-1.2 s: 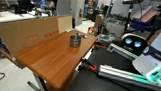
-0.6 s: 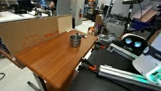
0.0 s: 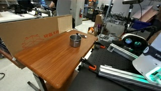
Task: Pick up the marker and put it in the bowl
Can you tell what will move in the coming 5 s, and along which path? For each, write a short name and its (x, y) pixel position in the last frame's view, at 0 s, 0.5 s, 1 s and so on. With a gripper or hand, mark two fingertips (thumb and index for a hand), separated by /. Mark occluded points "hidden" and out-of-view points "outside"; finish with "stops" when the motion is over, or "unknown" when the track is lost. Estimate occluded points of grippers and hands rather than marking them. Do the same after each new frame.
black and white marker: (81, 35) (81, 35) (81, 35) (81, 35) (81, 35) (81, 35) (81, 35) (81, 35) (82, 35) (82, 34) (79, 30)
human hand: outside outside (154, 5)/(150, 6) (151, 15)/(147, 17) (153, 21)/(149, 24) (152, 26)/(148, 28) (152, 30)/(148, 33) (153, 31)/(148, 35) (152, 31)/(148, 34) (152, 27)/(148, 30) (155, 20)/(152, 21)
gripper: outside outside (97, 7)/(92, 7) (89, 15)/(84, 16) (85, 23)/(81, 25) (84, 28)/(81, 30) (83, 31)/(80, 33) (82, 33)/(78, 36) (80, 34)/(79, 35) (79, 34)/(78, 35) (77, 30)/(76, 30)

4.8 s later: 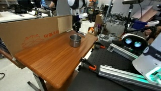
black and white marker: (81, 33) (77, 27) (74, 25) (77, 26) (72, 25) (70, 33) (75, 36) (75, 38) (73, 38) stops
human hand: (152, 23)/(148, 26) (160, 15)/(158, 14) outside outside outside outside outside outside outside outside outside
gripper: (78, 32)/(77, 33) (74, 25)/(73, 26) (70, 22)/(69, 23) (74, 22)/(72, 23) (68, 21)/(67, 22) (64, 28)/(63, 30) (70, 33)/(70, 34) (73, 32)/(72, 34) (73, 28)/(70, 32) (71, 24)/(67, 28) (71, 18)/(66, 21)

